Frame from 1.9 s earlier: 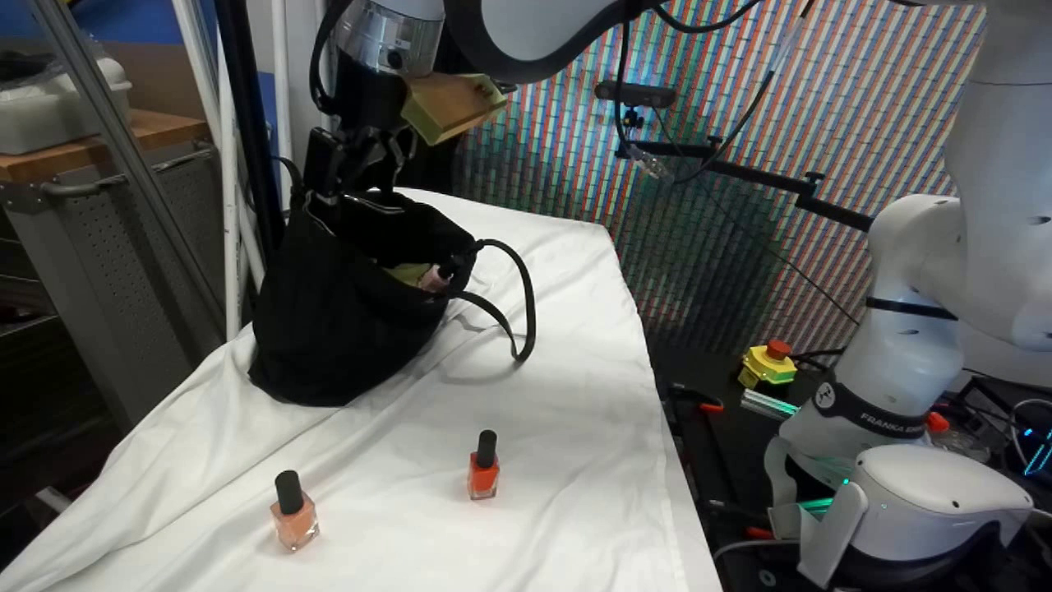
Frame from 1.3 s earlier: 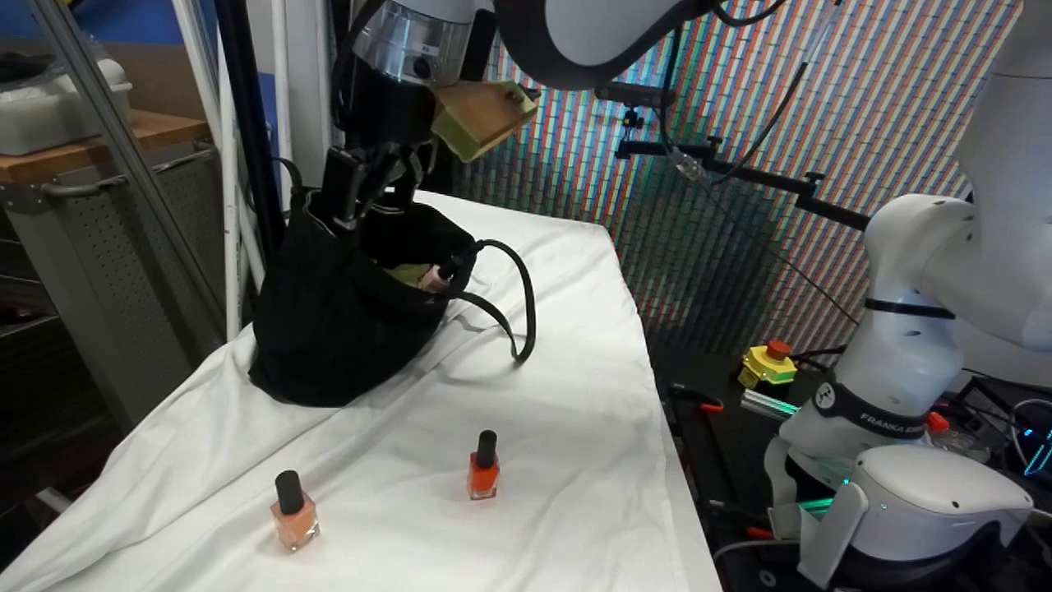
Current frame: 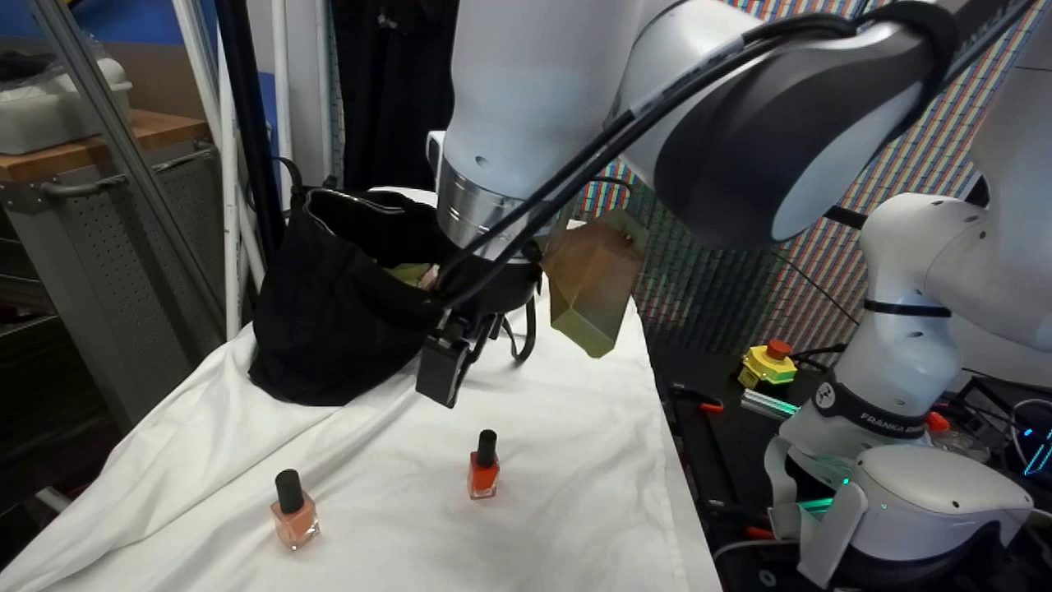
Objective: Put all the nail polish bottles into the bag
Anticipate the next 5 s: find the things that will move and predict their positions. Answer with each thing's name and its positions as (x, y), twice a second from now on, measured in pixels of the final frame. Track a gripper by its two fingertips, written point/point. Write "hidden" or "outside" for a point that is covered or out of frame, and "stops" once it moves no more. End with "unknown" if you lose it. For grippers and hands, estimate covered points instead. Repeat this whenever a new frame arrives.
gripper: (487, 335)/(446, 398) (509, 357)/(483, 425) (516, 374)/(502, 444) (517, 383)/(510, 457) (514, 380)/(508, 454) (513, 382)/(506, 457) (499, 396)/(477, 471) (473, 426)/(425, 498) (461, 415)/(399, 476) (466, 407)/(399, 462) (477, 413)/(408, 463)

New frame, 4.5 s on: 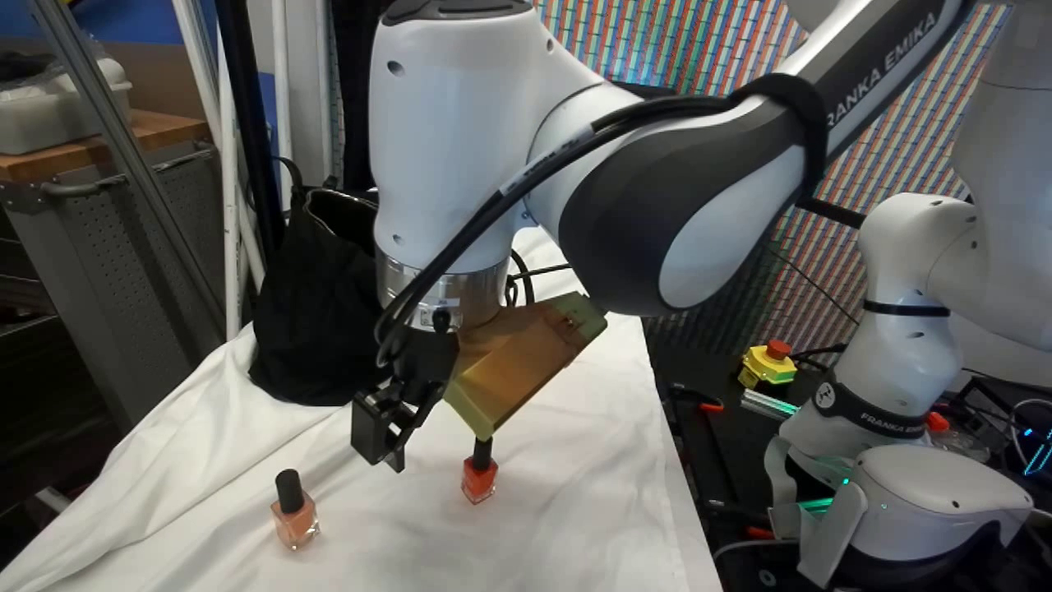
gripper: (465, 407)/(398, 462) (476, 412)/(407, 463) (490, 418)/(421, 467) (501, 423)/(434, 471) (502, 430)/(435, 475) (504, 436)/(437, 478) (507, 438)/(441, 481) (507, 441)/(440, 483) (508, 442)/(442, 485) stops

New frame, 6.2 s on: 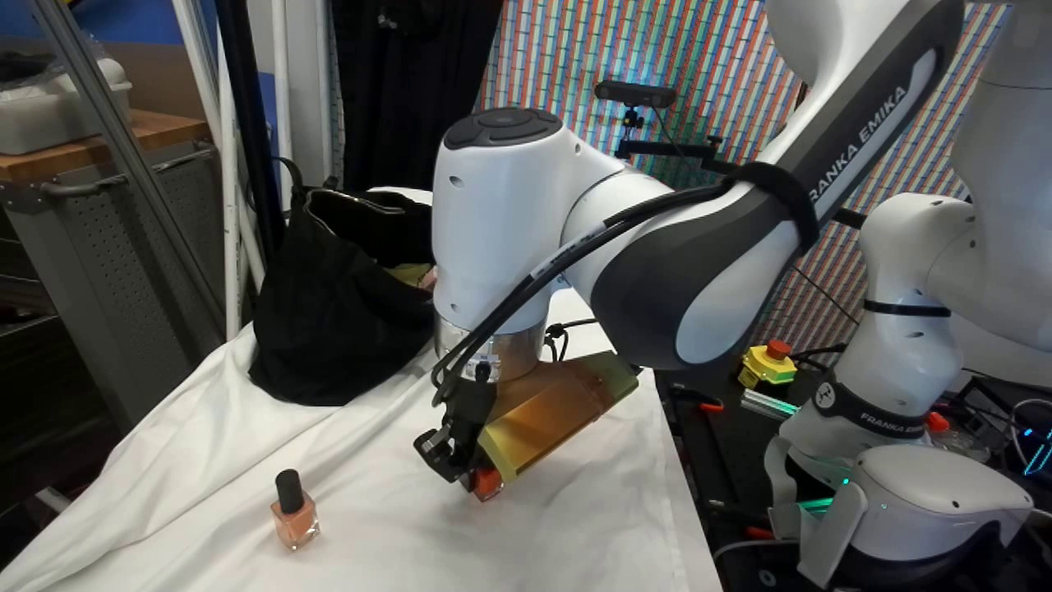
red nail polish bottle: (487, 469) (488, 453) (477, 394) (459, 324) (433, 251) (410, 231) (387, 211) hidden hidden hidden hidden
gripper: (494, 465)/(467, 484) (495, 453)/(468, 472) (490, 411)/(461, 428) (466, 331)/(438, 343) (435, 252)/(408, 259) (419, 203)/(393, 207) (394, 213)/(368, 218) (384, 211)/(344, 219) (386, 194)/(324, 205) (381, 200)/(318, 214) (378, 229)/(310, 254)

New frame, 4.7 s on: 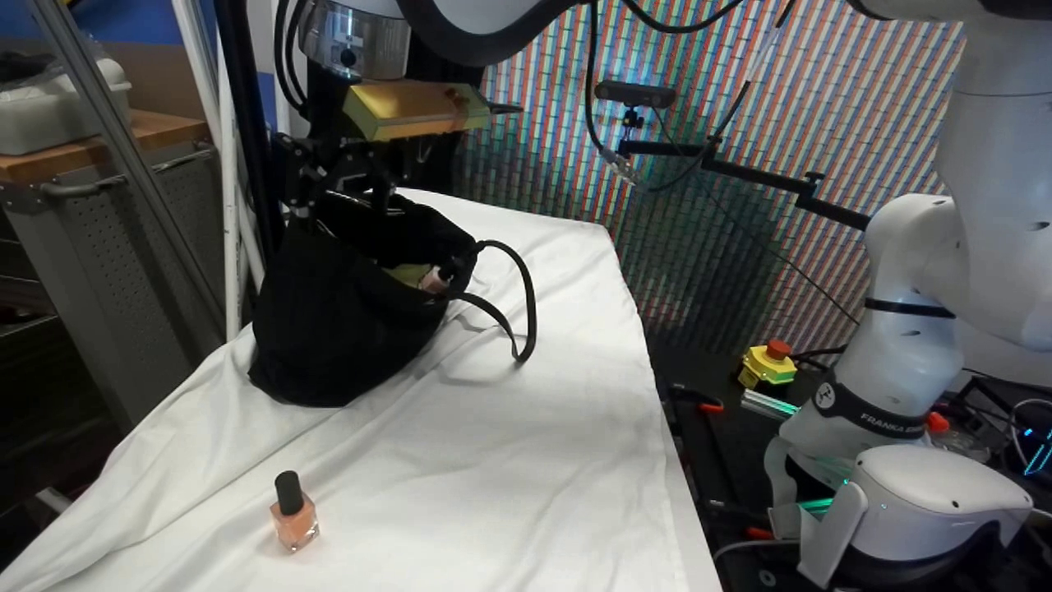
gripper: (378, 212)/(312, 231) (381, 248)/(311, 279) (383, 301)/(309, 349) (385, 360)/(309, 427) (385, 402)/(310, 481) (370, 424)/(289, 510) (352, 448)/(266, 537) (341, 468)/(251, 556) (338, 469)/(248, 550) (341, 471)/(254, 550) (345, 478)/(261, 557)

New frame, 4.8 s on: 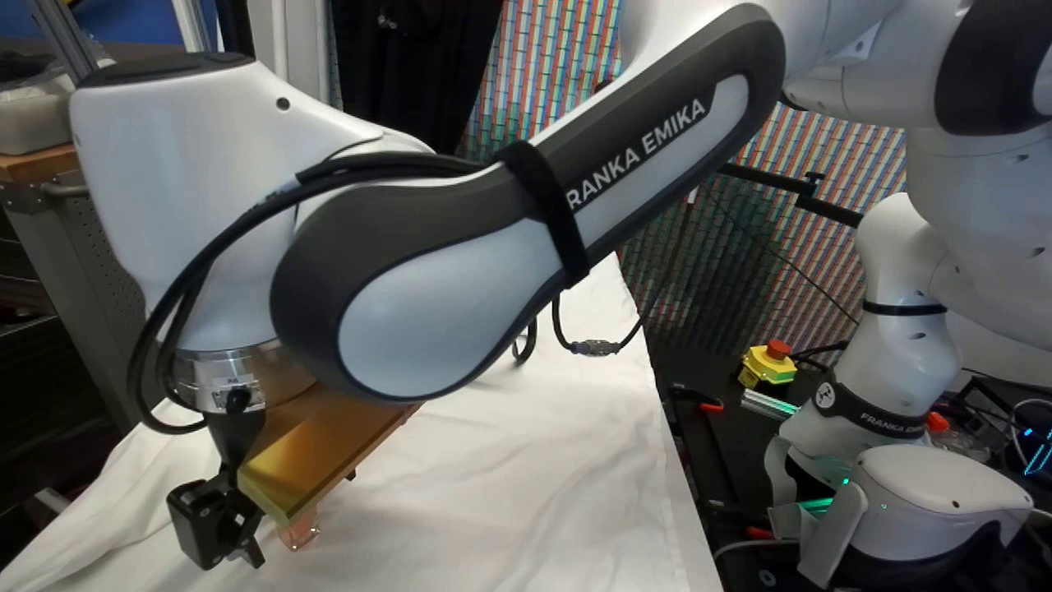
peach nail polish bottle: (294, 513) (294, 513) (294, 513) (296, 512) (301, 510) (295, 500) (275, 457) (271, 353) (300, 250) (331, 200) (352, 193)
gripper: (345, 475)/(260, 554) (346, 479)/(262, 558) (345, 479)/(261, 556) (336, 491)/(270, 553) (326, 507)/(290, 541) (322, 504)/(286, 537) (303, 464)/(262, 496) (290, 366)/(244, 389) (320, 261)/(280, 272) (348, 216)/(310, 222) (367, 214)/(331, 219)

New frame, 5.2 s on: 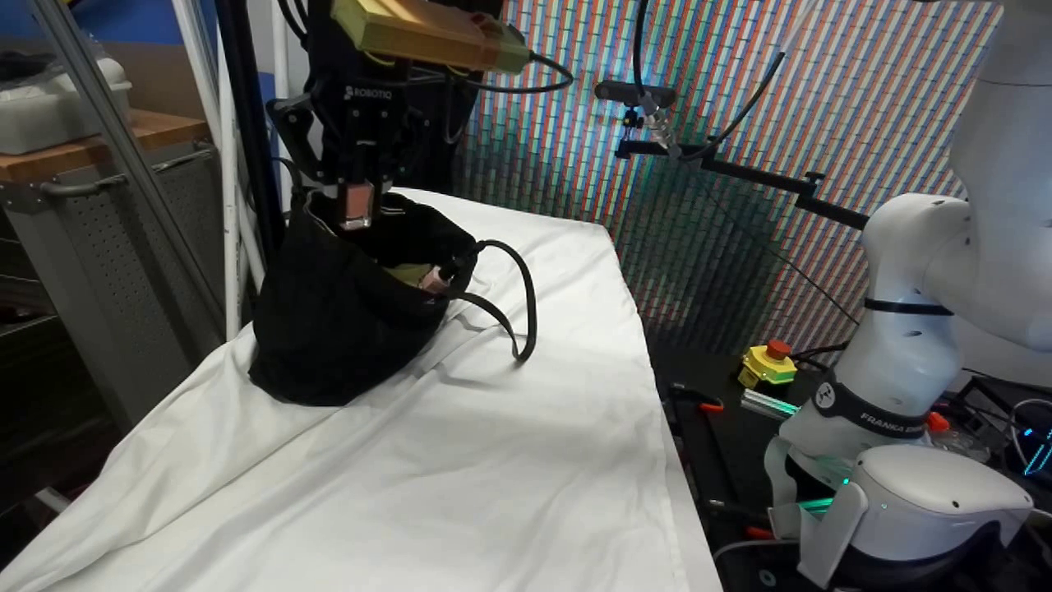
peach nail polish bottle: (358, 194) (396, 197) (421, 202) hidden hidden hidden hidden hidden hidden hidden hidden
gripper: (373, 213)/(337, 218) (410, 205)/(382, 210) (430, 215)/(407, 221) (418, 215)/(395, 221) (420, 215)/(379, 225) (421, 210)/(364, 224) (416, 208)/(356, 224) (424, 222)/(360, 244) (433, 266)/(365, 298) (447, 316)/(379, 363) (463, 356)/(397, 417)

